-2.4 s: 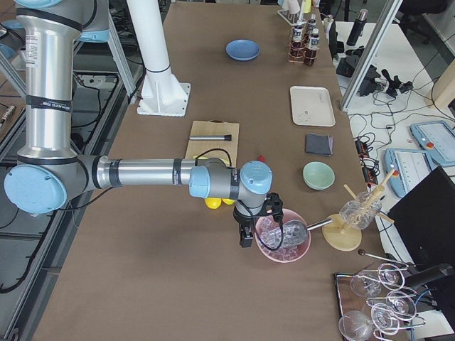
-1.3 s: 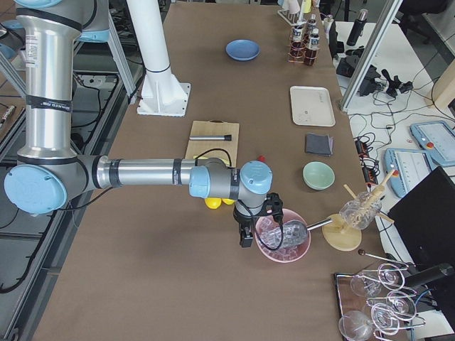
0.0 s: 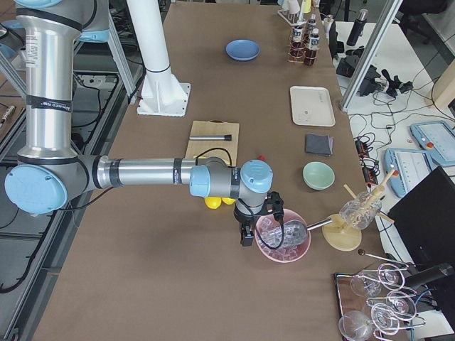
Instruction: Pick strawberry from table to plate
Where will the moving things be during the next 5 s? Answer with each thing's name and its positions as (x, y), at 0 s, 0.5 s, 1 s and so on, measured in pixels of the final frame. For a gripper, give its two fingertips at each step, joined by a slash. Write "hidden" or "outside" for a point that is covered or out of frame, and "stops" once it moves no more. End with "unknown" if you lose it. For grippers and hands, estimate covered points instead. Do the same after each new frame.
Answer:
robot's left gripper: outside/(261, 3) outside/(263, 3) outside/(267, 2) (272, 7)/(268, 10) (266, 27)/(263, 31) (262, 36)/(258, 40) (255, 40)/(251, 43) (251, 42)/(247, 44) (250, 44)/(246, 46) stops
robot's right gripper: (240, 216)/(243, 240) (241, 211)/(245, 235) (249, 198)/(255, 222) (258, 179)/(264, 202) (260, 175)/(264, 197) stops

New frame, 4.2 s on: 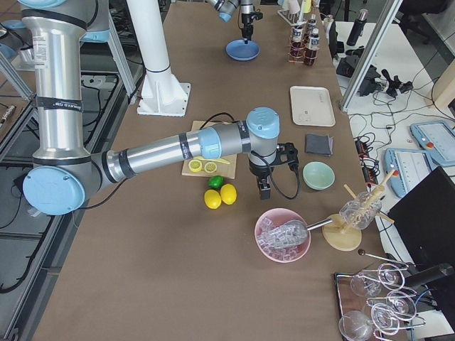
blue plate: (242, 50) (244, 51) (246, 57) (248, 74) (251, 91) (252, 98) stops
robot's left gripper: (249, 44)/(246, 46) (248, 46)/(248, 46) (251, 48)/(251, 48) (257, 64)/(257, 64) (254, 83)/(254, 83) (254, 90)/(254, 90) (255, 88)/(254, 90) (261, 71)/(260, 76) (268, 41)/(264, 45) (270, 15)/(266, 19) outside/(267, 4)
robot's right gripper: (259, 175)/(264, 197) (259, 175)/(263, 197) (259, 175)/(263, 197) (259, 175)/(263, 197) (259, 176)/(263, 198) (259, 176)/(263, 198) (258, 175)/(263, 197) (257, 172)/(262, 193) (261, 160)/(264, 180) (265, 150)/(266, 167) (265, 143)/(265, 158)

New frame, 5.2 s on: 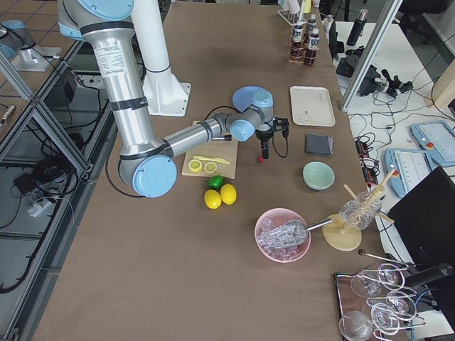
red strawberry: (261, 159) (261, 159) (261, 159) (261, 159) (261, 159) (260, 155) (258, 135) (256, 116) (254, 104) stops
robot's right gripper: (266, 143)/(266, 158) (265, 149)/(266, 164) (265, 154)/(265, 167) (264, 154)/(264, 165) (262, 156)/(262, 166) (262, 153)/(262, 158) (264, 131)/(264, 136) (259, 106)/(258, 110) (255, 101)/(253, 105) stops

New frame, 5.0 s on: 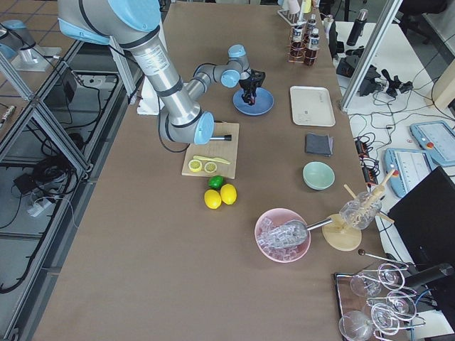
robot's right gripper: (254, 99)/(251, 105) (262, 93)/(257, 104) (275, 108)/(271, 120) (281, 138)/(282, 153) (276, 172)/(281, 191) (259, 204)/(264, 227) (251, 214)/(255, 238) stops

